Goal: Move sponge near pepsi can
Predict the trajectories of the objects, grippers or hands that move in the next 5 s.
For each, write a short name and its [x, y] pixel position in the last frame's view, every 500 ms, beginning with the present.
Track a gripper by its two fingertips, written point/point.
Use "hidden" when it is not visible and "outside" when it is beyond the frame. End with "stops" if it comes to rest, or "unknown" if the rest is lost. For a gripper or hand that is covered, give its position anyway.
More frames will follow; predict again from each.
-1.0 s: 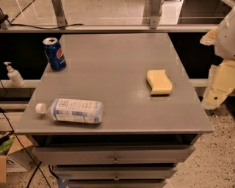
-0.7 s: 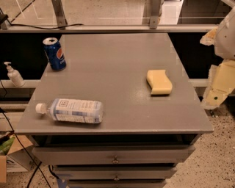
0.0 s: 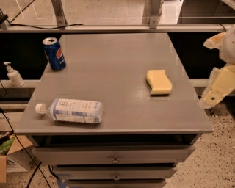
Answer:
yellow sponge: [159, 82] [159, 82] [159, 82] [159, 82] [159, 82] [159, 83] [156, 84] [146, 77] [129, 59] [129, 56] [111, 54]
robot gripper: [203, 105]/[205, 44] [186, 101]/[190, 48] [178, 100]/[184, 53] [161, 101]/[172, 60] [151, 100]/[166, 67] [149, 99]/[164, 73] [147, 94]/[159, 76] [140, 83]/[147, 68] [125, 66]/[131, 49] [124, 62]/[131, 45] [106, 61]/[113, 44]

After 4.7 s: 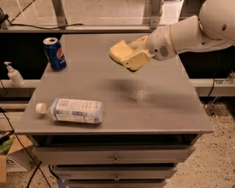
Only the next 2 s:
yellow sponge: [127, 56] [103, 53] [84, 55] [73, 58] [72, 60]
robot gripper: [122, 62]/[129, 45] [99, 60]/[105, 44] [80, 61]/[86, 46] [69, 65]/[75, 49] [66, 69]/[74, 51]

